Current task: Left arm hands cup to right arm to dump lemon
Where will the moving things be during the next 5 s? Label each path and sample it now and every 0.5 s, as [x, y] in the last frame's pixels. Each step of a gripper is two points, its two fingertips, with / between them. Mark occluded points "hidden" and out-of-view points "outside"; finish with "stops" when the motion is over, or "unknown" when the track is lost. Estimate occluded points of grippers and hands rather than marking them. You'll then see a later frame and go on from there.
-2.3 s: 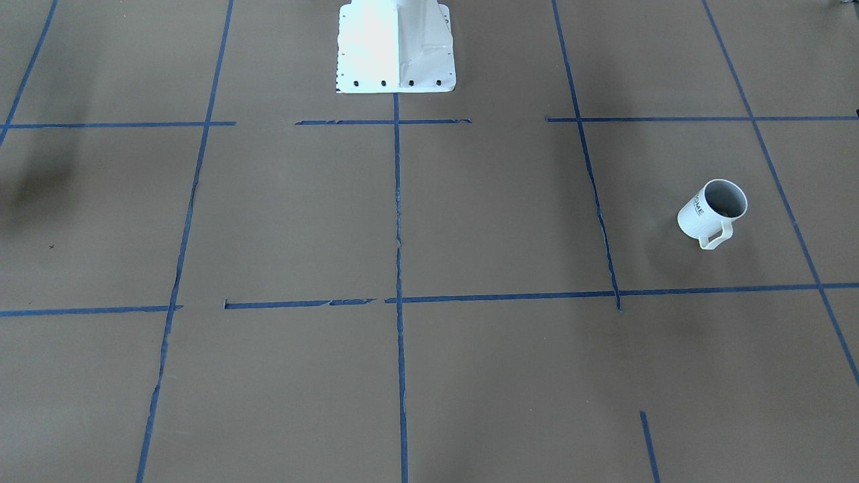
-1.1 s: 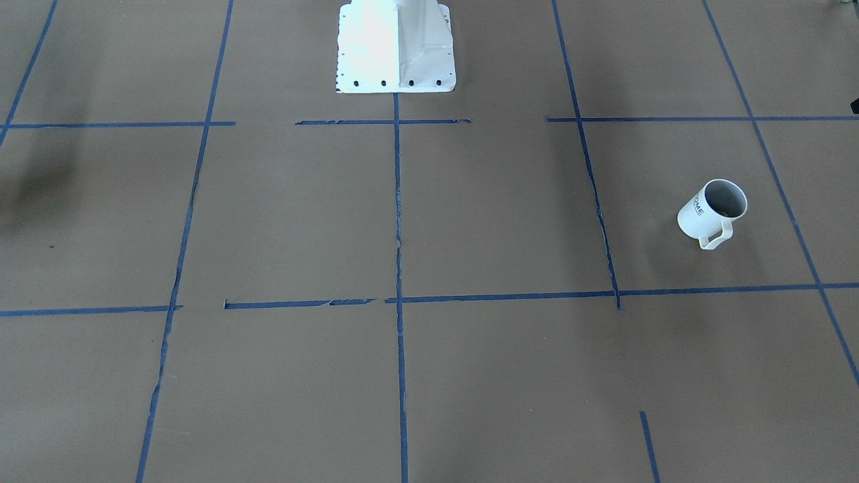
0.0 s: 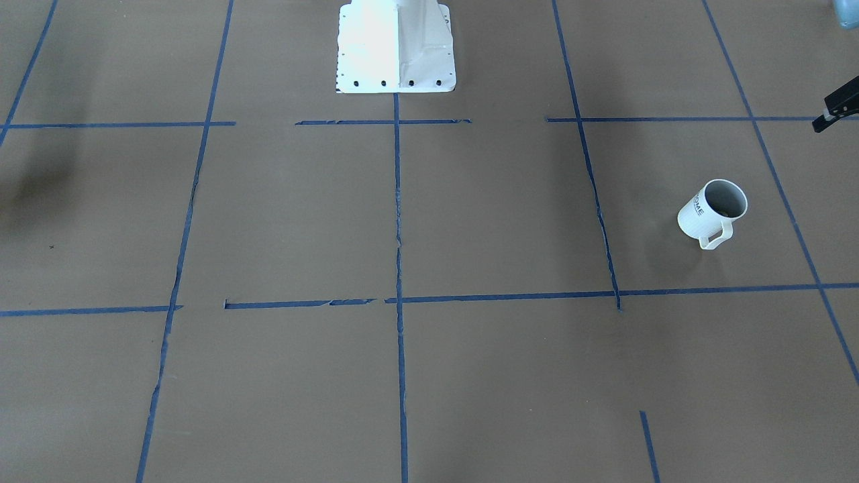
white mug: [713, 212] [713, 212] [713, 212] [713, 212] [701, 212] [622, 215] [542, 218] [466, 218] [411, 204] [374, 186] [358, 165]
robot's left gripper: outside/[844, 129] [841, 174]/[793, 165] [813, 200]/[764, 194] [783, 206]/[738, 201] [752, 206]/[743, 205] [715, 209]/[713, 210] [578, 210]/[576, 211] [468, 203]/[466, 204] [406, 181]/[404, 182] [374, 155]/[372, 156] [360, 133]/[358, 134]
robot's right gripper: outside outside outside outside outside [68, 167]/[11, 188] [167, 187]/[109, 208] [276, 162]/[223, 185] [335, 132]/[284, 152] [358, 121]/[307, 140] [360, 122]/[309, 140]

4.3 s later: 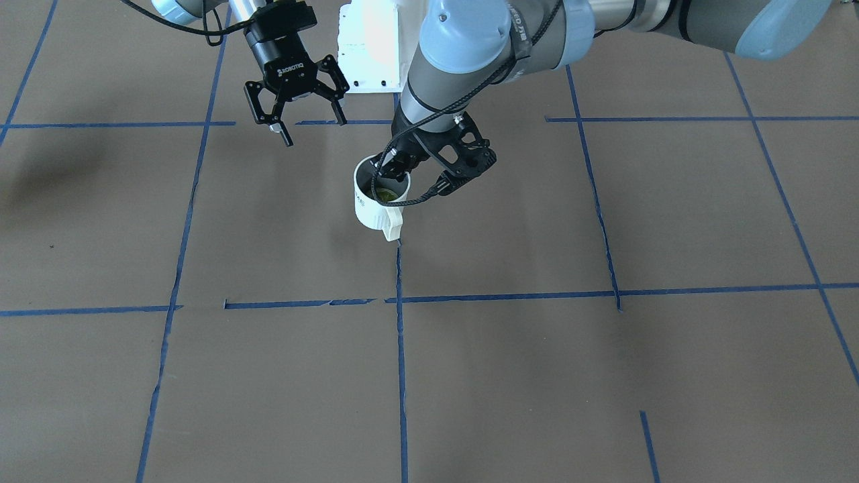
white mug: [381, 196] [366, 175] [350, 153] [335, 132] [305, 134] [275, 136] [251, 138] hidden hidden hidden hidden
yellow lemon: [385, 199] hidden hidden hidden hidden hidden [254, 142] hidden hidden hidden hidden
robot's left gripper: [387, 167]/[385, 168] [365, 143]/[363, 144] [357, 124]/[355, 125] [353, 110]/[351, 111] [358, 100]/[341, 106] [381, 89]/[330, 105] [416, 107]/[367, 125] [428, 119]/[381, 138] [430, 122]/[383, 141] stops
robot's right gripper: [352, 124]/[301, 143] [360, 120]/[308, 139] [360, 123]/[309, 142] [357, 130]/[307, 148] [355, 136]/[309, 152] [343, 137]/[296, 153] [258, 163]/[206, 173] [103, 200]/[48, 205] outside outside outside

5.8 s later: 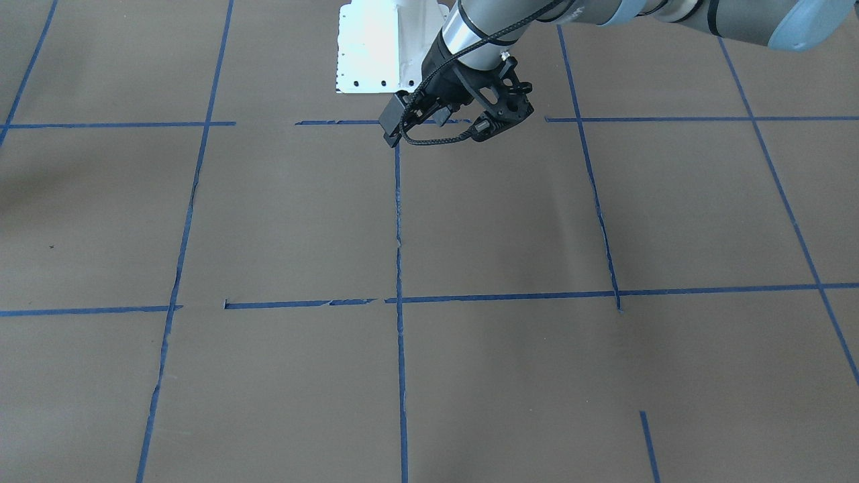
robot's left gripper: [435, 123]/[388, 142] [446, 119]/[399, 137] [455, 117]/[408, 135] [460, 114]/[414, 132] [461, 114]/[415, 132] [462, 115]/[416, 133] [462, 115]/[416, 133] [463, 116]/[416, 133] [471, 121]/[425, 139] [482, 128]/[435, 146] [493, 139]/[444, 155]
robot's right gripper: outside outside outside outside outside outside outside outside outside [27, 234]/[48, 230] [200, 202]/[164, 207]

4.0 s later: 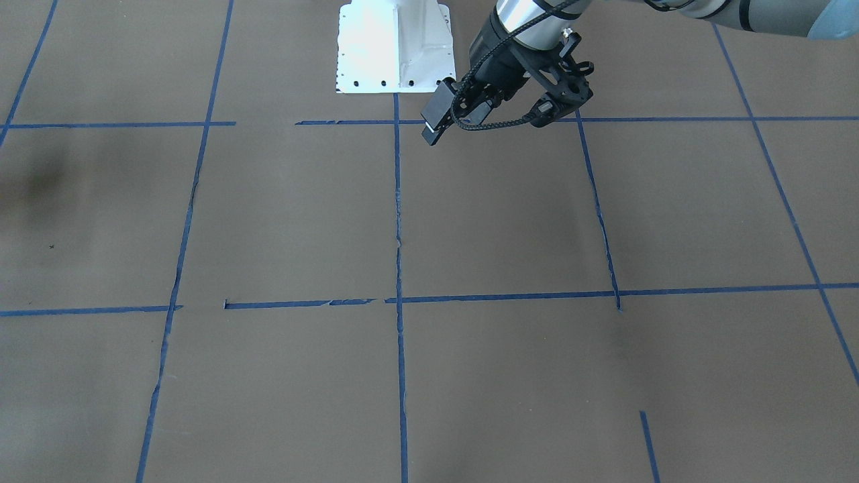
white mug: hidden hidden hidden [205, 181] [274, 168] [344, 155] [363, 152] [368, 153] [372, 151] [375, 148] [378, 146]
robot's left gripper: [471, 121]/[425, 139] [482, 128]/[435, 146] [493, 139]/[443, 155] [495, 146]/[444, 163] [478, 132]/[422, 149] [456, 135]/[395, 146] [436, 127]/[375, 133] [427, 126]/[373, 128] [419, 129]/[380, 130] [412, 130]/[388, 131] [403, 129]/[400, 129]
robot's right gripper: outside [23, 234]/[46, 230] [197, 203]/[162, 208] [320, 171]/[267, 176] [359, 172]/[305, 175] [383, 169]/[328, 173] [388, 168]/[334, 173] [392, 166]/[338, 173] [395, 164]/[342, 171] [397, 162]/[344, 169] [407, 159]/[352, 170]

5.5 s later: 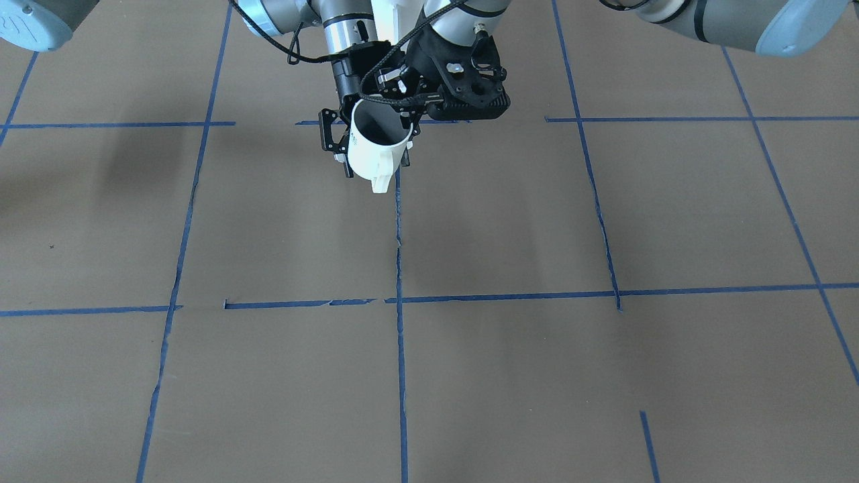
white mug: [378, 142] [455, 145] [531, 148] [607, 150] [679, 173] [706, 187] [725, 201] stops
robot's left gripper: [410, 119]/[408, 119] [480, 111]/[478, 111] [576, 128]/[573, 128] [682, 139]/[680, 138] [734, 160]/[732, 159] [769, 188]/[767, 188] [781, 185]/[772, 186] [794, 176]/[753, 177] [857, 175]/[804, 169] outside outside
robot's right gripper: [403, 171]/[350, 181] [407, 165]/[354, 178] [362, 162]/[305, 179] [268, 181]/[207, 200] [138, 195]/[76, 212] [50, 178]/outside [43, 173]/outside [35, 168]/outside outside outside outside

